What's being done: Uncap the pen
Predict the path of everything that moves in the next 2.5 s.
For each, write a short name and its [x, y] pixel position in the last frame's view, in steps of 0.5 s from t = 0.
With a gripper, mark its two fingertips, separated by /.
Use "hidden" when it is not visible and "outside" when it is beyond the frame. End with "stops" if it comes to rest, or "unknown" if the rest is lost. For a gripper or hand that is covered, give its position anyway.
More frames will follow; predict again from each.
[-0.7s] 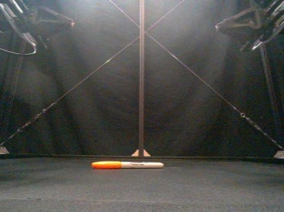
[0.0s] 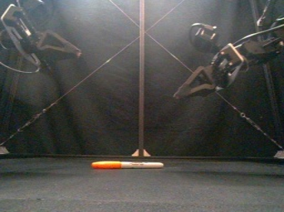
marker pen with orange cap: [127, 165] [127, 165] [127, 165] [133, 163] [130, 121] [132, 118]
robot's left gripper: [78, 49]/[78, 49] [81, 57]/[81, 57] [80, 59]/[80, 59] [89, 65]/[85, 53] [108, 94]/[107, 84] [119, 113]/[120, 107]
robot's right gripper: [179, 90]/[179, 90] [151, 135]/[150, 136] [145, 160]/[146, 157] [147, 156]/[147, 155] [144, 115]/[144, 117] [147, 112]/[146, 114]

